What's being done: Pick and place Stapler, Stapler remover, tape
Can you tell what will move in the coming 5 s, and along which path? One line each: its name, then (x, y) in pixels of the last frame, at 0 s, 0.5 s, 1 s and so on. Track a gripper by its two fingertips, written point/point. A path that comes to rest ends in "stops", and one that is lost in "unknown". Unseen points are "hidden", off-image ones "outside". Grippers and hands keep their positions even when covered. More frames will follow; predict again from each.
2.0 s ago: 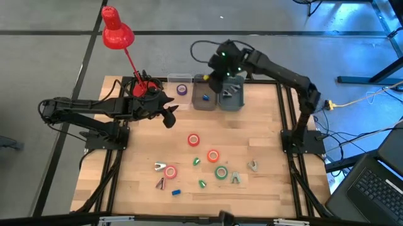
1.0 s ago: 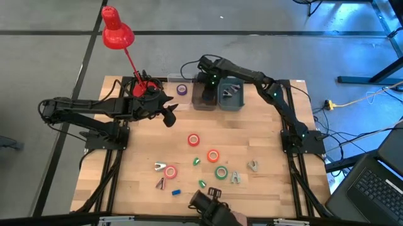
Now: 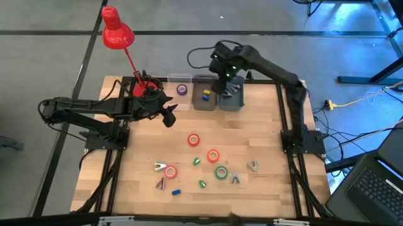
red tape roll: (193, 139) (193, 139) (193, 139) (193, 139) (193, 142) (190, 109) (180, 90) (180, 95) (181, 101) stops
robot's left gripper: (173, 99)/(178, 105) (174, 107)/(178, 113) (187, 126)/(190, 131) (191, 136)/(194, 141) (194, 139)/(194, 140) (189, 102)/(190, 103) (176, 82)/(177, 83) (179, 96)/(180, 97) (178, 96)/(181, 100) (175, 81)/(179, 85) (178, 108)/(180, 114)
robot's right gripper: (216, 88)/(220, 82) (247, 108)/(252, 103) (249, 119)/(254, 116) (248, 118)/(253, 115) (248, 117)/(253, 114) (246, 116)/(251, 113) (244, 115)/(249, 112) (244, 115)/(249, 112) (244, 115)/(249, 112) (244, 115)/(249, 111) (248, 129)/(253, 126)

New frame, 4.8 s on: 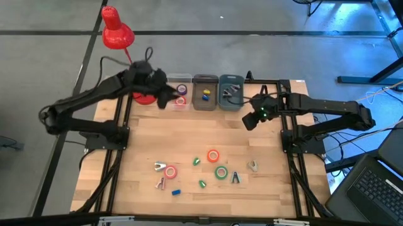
gray staple remover: (253, 166) (253, 166) hidden hidden hidden hidden hidden hidden (234, 100) hidden hidden
robot's left gripper: (178, 92)/(180, 98) (182, 127)/(183, 134) (169, 117)/(171, 123) (167, 112)/(169, 117) (167, 112)/(169, 118) (166, 113)/(168, 119) (166, 113)/(168, 119) (165, 112)/(168, 118) (165, 108)/(168, 113) stops
robot's right gripper: (244, 120)/(249, 117) (252, 142)/(257, 139) (257, 167)/(263, 165) (256, 168)/(262, 165) (250, 163)/(256, 161) (253, 163)/(253, 163) (252, 155)/(252, 155) (243, 115)/(243, 115) (232, 93)/(232, 93) stops

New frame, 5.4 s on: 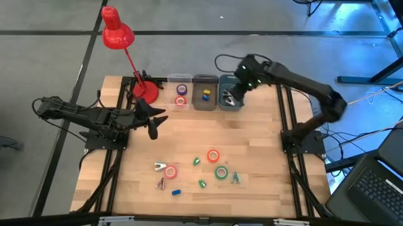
green mini stapler: (196, 161) (196, 161) (196, 161) (196, 161) (197, 161) (198, 161) (201, 150) (204, 135) (208, 120) hidden hidden
robot's left gripper: (166, 111)/(169, 116) (172, 124)/(174, 130) (192, 142)/(194, 146) (193, 155)/(196, 158) (196, 159)/(198, 162) (195, 162)/(199, 167) (196, 159)/(197, 161) (204, 157)/(204, 159) (210, 126)/(211, 128) (203, 72)/(204, 74) (205, 86)/(205, 87)
robot's right gripper: (236, 91)/(238, 88) (252, 117)/(254, 116) (248, 119)/(250, 118) (247, 119)/(249, 118) (247, 119)/(249, 118) (247, 119)/(248, 118) (247, 119)/(248, 118) (246, 119)/(248, 118) (247, 119)/(248, 118) (247, 114)/(249, 113) (247, 112)/(249, 111)

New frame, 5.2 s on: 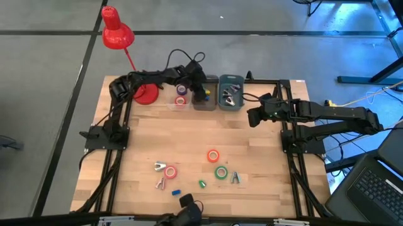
pink tape roll: (170, 172) (170, 172) (170, 172) (170, 172) (171, 172) (171, 169) (171, 148) (176, 94) stops
robot's left gripper: (204, 90)/(205, 92) (204, 88)/(207, 94) (182, 124)/(184, 131) (170, 155)/(167, 164) (173, 161)/(170, 170) (173, 163)/(171, 168) (174, 141)/(174, 142) (176, 87)/(177, 88) (176, 88)/(176, 89) (177, 87)/(178, 90) (179, 86)/(183, 92)

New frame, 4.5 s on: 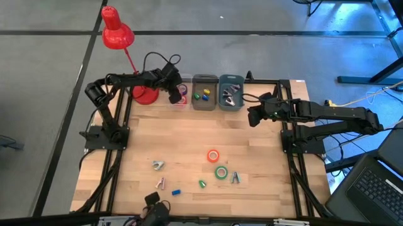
white staple remover: (158, 165) (158, 165) (158, 165) (158, 165) (158, 165) (158, 165) (168, 158) (187, 134) (203, 107) (215, 104) (226, 102)
robot's left gripper: (177, 87)/(178, 90) (179, 86)/(183, 92) (166, 121)/(169, 126) (158, 149)/(160, 155) (154, 158)/(156, 165) (154, 159)/(156, 165) (160, 164)/(161, 165) (192, 131)/(193, 133) (208, 102)/(208, 103) (232, 102)/(232, 103) (234, 101)/(234, 102)
robot's right gripper: (248, 110)/(250, 108) (248, 110)/(250, 109) (248, 110)/(250, 109) (247, 108)/(249, 107) (247, 108)/(249, 107) (247, 108)/(249, 107) (247, 108)/(249, 107) (240, 108)/(242, 106) (236, 97)/(237, 95) (232, 101)/(233, 100) (232, 101)/(233, 100)

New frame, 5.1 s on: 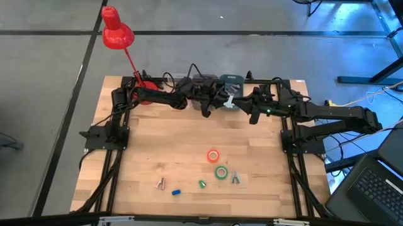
white staple remover: (229, 102) (229, 98) (224, 89) (226, 89) (230, 93) (234, 94) (235, 95) (235, 95) (235, 95) (235, 96) (250, 90)
robot's left gripper: (234, 100)/(234, 101) (233, 98)/(233, 99) (229, 88)/(228, 89) (230, 89)/(229, 90) (237, 91)/(236, 92) (239, 94)/(239, 95) (239, 93)/(238, 94) (239, 95)/(239, 96) (239, 95)/(239, 96) (240, 92)/(238, 98) (230, 104)/(227, 108)
robot's right gripper: (232, 101)/(233, 100) (232, 104)/(232, 102) (233, 103)/(233, 101) (233, 102)/(233, 100) (232, 102)/(232, 100) (233, 102)/(233, 100) (242, 101)/(243, 100) (236, 102)/(236, 100) (236, 100)/(236, 100) (236, 100)/(236, 100) (252, 95)/(252, 95)

